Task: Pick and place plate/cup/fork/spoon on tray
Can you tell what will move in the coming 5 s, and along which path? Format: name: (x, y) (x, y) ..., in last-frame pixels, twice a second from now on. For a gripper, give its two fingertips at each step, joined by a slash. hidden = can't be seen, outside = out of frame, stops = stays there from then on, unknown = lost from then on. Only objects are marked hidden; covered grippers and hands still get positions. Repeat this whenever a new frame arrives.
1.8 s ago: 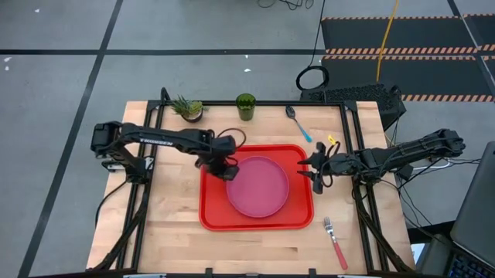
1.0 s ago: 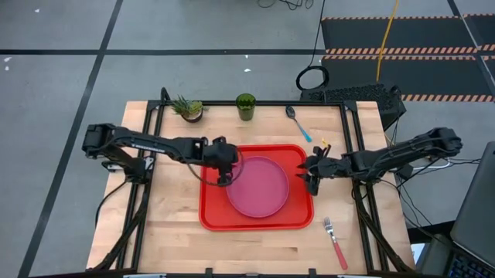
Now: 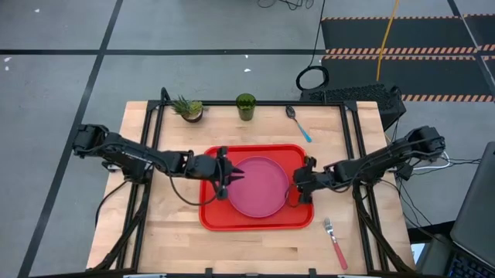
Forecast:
robot's left gripper: (244, 173)/(244, 177) (244, 177)/(244, 181) (243, 177)/(244, 181) (243, 176)/(244, 181) (243, 176)/(243, 180) (243, 176)/(243, 180) (242, 171)/(242, 175) (242, 142)/(243, 147) (241, 143)/(242, 147) (239, 142)/(240, 147) (236, 136)/(237, 141)
robot's right gripper: (291, 184)/(292, 177) (288, 187)/(289, 180) (287, 191)/(287, 184) (289, 184)/(290, 177) (284, 190)/(284, 183) (285, 195)/(285, 188) (283, 169)/(284, 161) (267, 149)/(268, 141) (256, 139)/(257, 132) (251, 130)/(252, 123) (249, 127)/(251, 119)

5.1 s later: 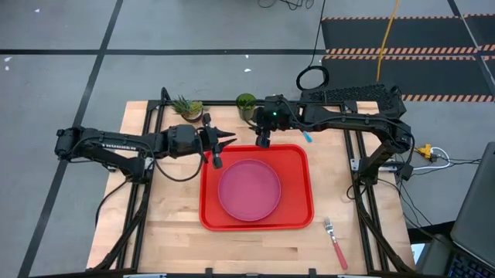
robot's left gripper: (236, 135)/(237, 139) (231, 131)/(232, 135) (228, 112)/(229, 116) (232, 103)/(233, 107) (236, 101)/(236, 105) (239, 107)/(238, 110) (239, 106)/(238, 110) (238, 109)/(237, 112) (239, 108)/(238, 111) (238, 112)/(237, 115) (229, 114)/(229, 114)
robot's right gripper: (249, 127)/(251, 119) (263, 148)/(264, 140) (283, 144)/(286, 137) (286, 144)/(289, 136) (286, 146)/(289, 138) (288, 148)/(290, 141) (288, 150)/(290, 143) (289, 153)/(291, 146) stops

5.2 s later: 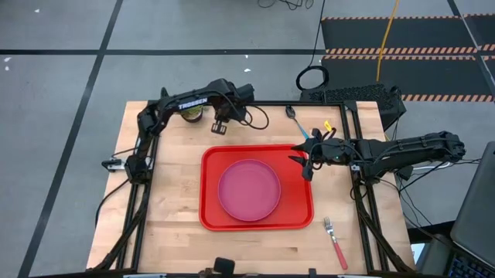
robot's left gripper: (223, 117)/(223, 118) (217, 128)/(217, 128) (209, 153)/(209, 153) (213, 164)/(213, 164) (217, 167)/(217, 167) (213, 168)/(213, 169) (214, 168)/(214, 169) (216, 168)/(216, 168) (216, 166)/(216, 169) stops
robot's right gripper: (289, 156)/(291, 149) (292, 155)/(294, 148) (302, 152)/(304, 144) stops

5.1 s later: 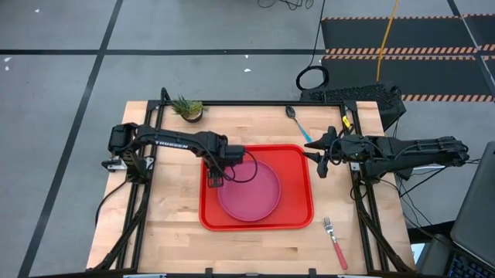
robot's left gripper: (216, 163)/(216, 173) (215, 158)/(215, 168) (220, 153)/(221, 164) (235, 178)/(233, 190) (248, 197)/(245, 210) (239, 186)/(240, 199) (236, 189)/(236, 201) (242, 180)/(243, 193) stops
robot's right gripper: (303, 152)/(305, 146) (302, 152)/(305, 145) (303, 152)/(305, 146) (297, 160)/(297, 152) (291, 179)/(291, 170) (279, 178)/(281, 170) (277, 173)/(280, 166) (289, 138)/(292, 132) (295, 122)/(299, 118) stops

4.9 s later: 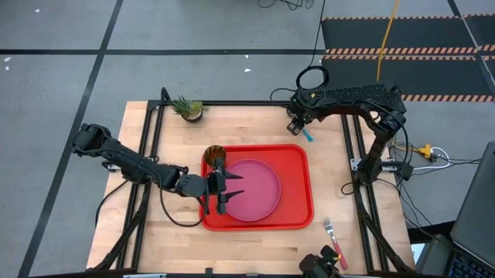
spoon with blue handle: (299, 124) (305, 124) (311, 124) (309, 149) (306, 174) (291, 189) (286, 187) stops
robot's left gripper: (243, 178)/(244, 191) (243, 178)/(244, 191) (243, 176)/(244, 188) (245, 160)/(248, 172) (248, 156)/(251, 168) (248, 157)/(251, 170) (247, 161)/(249, 173) stops
robot's right gripper: (294, 122)/(298, 118) (298, 121)/(298, 121) (306, 123)/(306, 123) (311, 138)/(311, 138) (302, 167)/(302, 167) (290, 184)/(290, 184) (284, 183)/(284, 183) (284, 183)/(284, 183) (285, 182)/(285, 182) stops

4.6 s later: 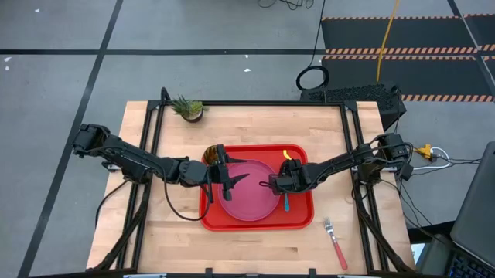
robot's left gripper: (247, 161)/(249, 173) (247, 162)/(249, 174) (246, 162)/(248, 175) (246, 158)/(248, 170) (252, 157)/(254, 170) (252, 154)/(254, 168) stops
robot's right gripper: (284, 182)/(286, 182) (283, 180)/(288, 180) (284, 180)/(289, 180) (289, 200)/(293, 198) (319, 228)/(322, 226) (342, 246)/(346, 245) (335, 240)/(339, 238) (334, 244)/(338, 243) (337, 239)/(341, 237) stops

